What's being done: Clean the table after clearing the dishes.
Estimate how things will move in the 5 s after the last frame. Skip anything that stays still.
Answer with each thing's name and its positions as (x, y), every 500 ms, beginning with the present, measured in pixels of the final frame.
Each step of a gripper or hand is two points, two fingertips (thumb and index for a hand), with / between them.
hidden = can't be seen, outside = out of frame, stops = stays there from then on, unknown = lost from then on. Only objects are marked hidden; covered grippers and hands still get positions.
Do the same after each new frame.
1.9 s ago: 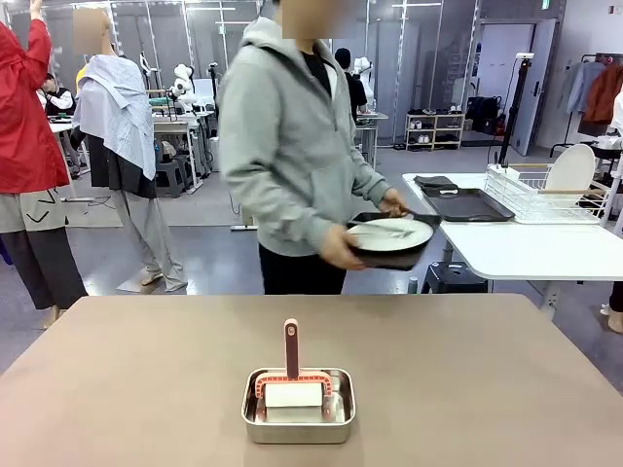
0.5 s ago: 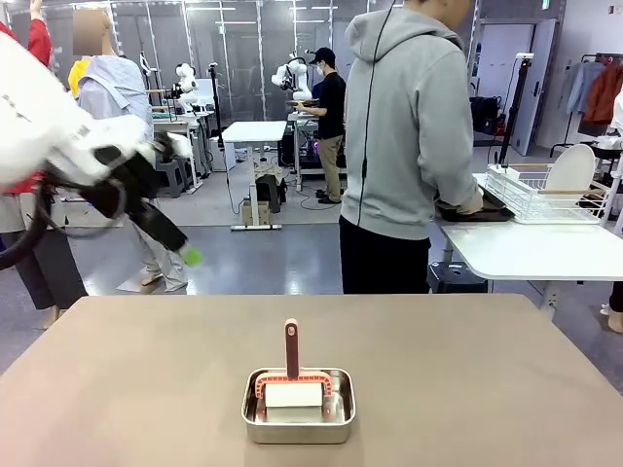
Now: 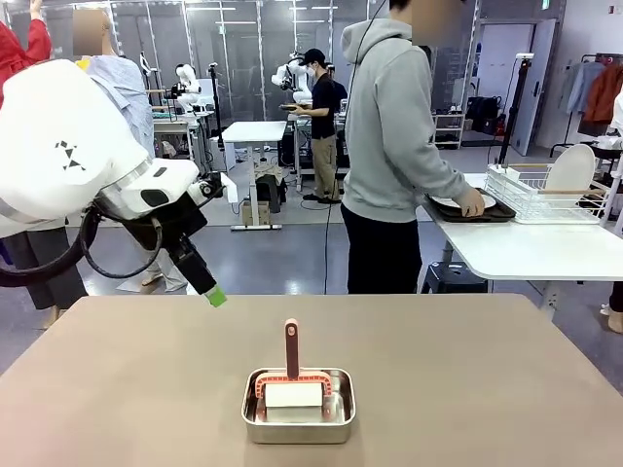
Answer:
pink lint roller: (293, 376) (293, 376) (293, 376) (293, 376) (293, 376) (293, 376) (293, 376) (293, 376) (287, 367) (254, 317) (202, 342)
silver utensil: (461, 198) (461, 198) (461, 198) (463, 199) (483, 149) (478, 141) hidden hidden hidden hidden hidden
dark gray cloth: hidden hidden (435, 183) (435, 183) hidden (479, 151) (471, 145) (465, 136) (466, 137) (466, 138) hidden
hand on the left: (483, 203)/(479, 214) (479, 199)/(473, 209) (470, 193)/(463, 199) (467, 196)/(460, 201) (483, 151)/(482, 158) (472, 143)/(473, 151) (469, 143)/(471, 151) (467, 142)/(469, 149) (464, 144)/(465, 150) (464, 142)/(466, 149) outside
robot's left gripper: (219, 303)/(208, 277) (212, 309)/(209, 278) (256, 315)/(280, 279) (290, 322)/(308, 290) (291, 338)/(301, 307) (289, 355)/(296, 326) (297, 359)/(297, 357) (295, 358)/(296, 355) (294, 356)/(295, 352) (251, 293)/(250, 288) (189, 318)/(183, 319)

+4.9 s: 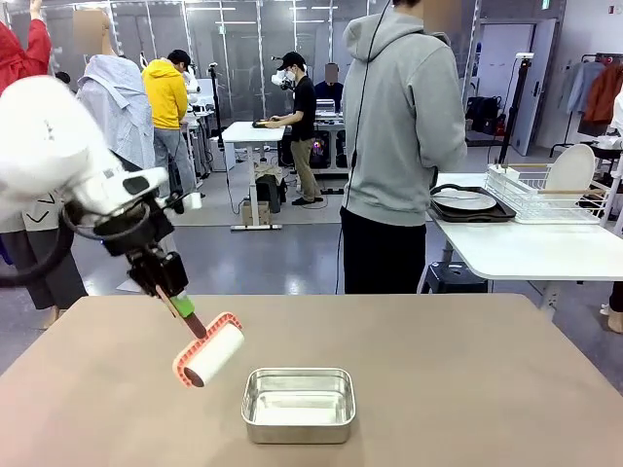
pink lint roller: (201, 341) (205, 343) (208, 344) (224, 342) (228, 343) (215, 350) (166, 353) (112, 354) (54, 349) (16, 322) (13, 326)
silver utensil: hidden hidden (507, 156) (506, 168) (505, 176) stops
silver utensil: (455, 198) (455, 198) (455, 198) (455, 198) (450, 189) (439, 165) (454, 150) hidden hidden hidden (509, 119)
dark gray cloth: hidden hidden hidden hidden hidden (454, 154) (457, 137) (457, 137) (457, 130) (458, 127) hidden
hand on the left: outside outside (509, 138)/(510, 148) (475, 175)/(472, 182) (452, 184)/(447, 191) (447, 153)/(443, 161) (448, 144)/(449, 152) (450, 140)/(450, 149) (457, 135)/(458, 143) (463, 134)/(464, 142) (504, 125)/(508, 130)
hand on the right: outside outside outside outside outside (452, 145)/(458, 153) (455, 125)/(459, 134) (449, 128)/(458, 135) outside outside outside
robot's left gripper: (188, 312)/(183, 312) (192, 322)/(186, 322) (195, 322)/(188, 323) (213, 311)/(207, 315) (219, 328)/(212, 332) (203, 332)/(198, 337) (155, 335)/(150, 340) (95, 336)/(90, 341) (27, 333)/(20, 337) outside outside

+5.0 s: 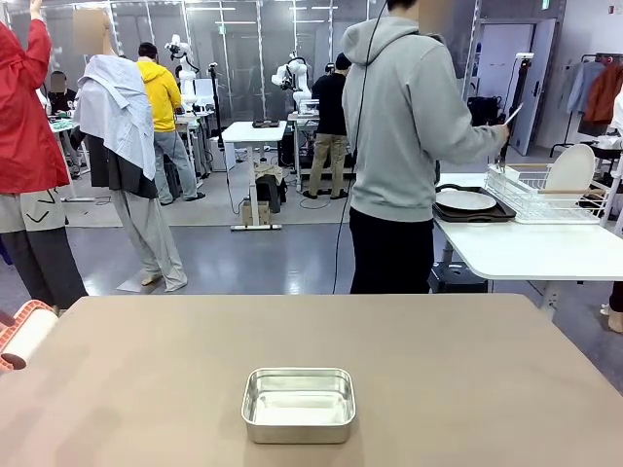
pink lint roller: (13, 326) (13, 323) (35, 301) (165, 305) (249, 323) (294, 342) (294, 358) (289, 370) stops
white plate: (463, 200) (463, 200) (463, 200) (463, 198) (458, 180) (450, 164) (453, 164) (469, 164) (472, 159) (462, 154) (522, 132)
silver utensil: (509, 119) (510, 167) (510, 177) stops
hand on the left: (504, 125)/(508, 130) (517, 152)/(515, 161) (534, 151)/(532, 161) (483, 192)/(479, 201) (481, 179)/(476, 187) (470, 161)/(467, 169) (467, 161)/(466, 169) (477, 158)/(475, 169) (477, 154)/(474, 164) (466, 151)/(465, 161) (534, 129)/(531, 136)
robot's left gripper: outside outside (23, 279)/(19, 280) (161, 277)/(163, 272) (244, 299)/(248, 292) (294, 325)/(297, 317) (294, 346)/(295, 338) (289, 360)/(290, 353) (290, 357)/(292, 328) (294, 345)/(296, 311) (295, 330)/(295, 296)

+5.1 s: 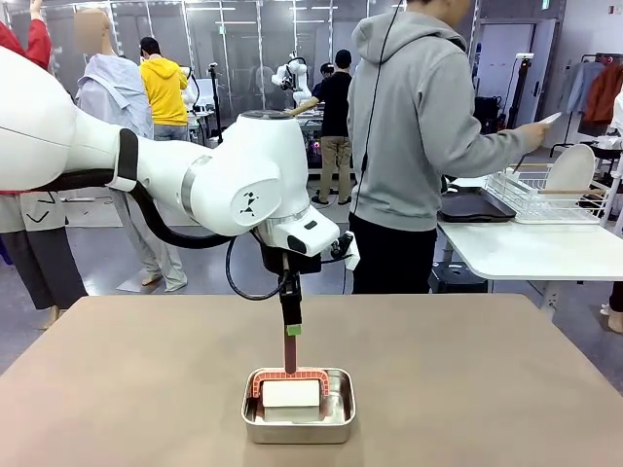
white plate: (533, 127) (561, 155) (550, 171) (552, 175) stops
hand on the left: (548, 125)/(544, 131) (574, 120)/(577, 129) (569, 145)/(573, 155) (555, 165)/(558, 174) (429, 220)/(420, 229) (426, 222)/(415, 228) (423, 224)/(411, 227) (416, 226)/(404, 227) (417, 225)/(405, 227) (360, 242)/(350, 247) (261, 263)/(254, 270)
hand on the right: outside outside outside outside outside outside outside (422, 182)/(429, 181) (422, 183)/(430, 181) (401, 198)/(411, 197) (364, 234)/(370, 239)
robot's left gripper: (295, 333)/(295, 299) (296, 338)/(296, 303) (296, 336)/(296, 302) (256, 289)/(244, 271) (130, 231)/(111, 247) (7, 235)/outside outside outside stops

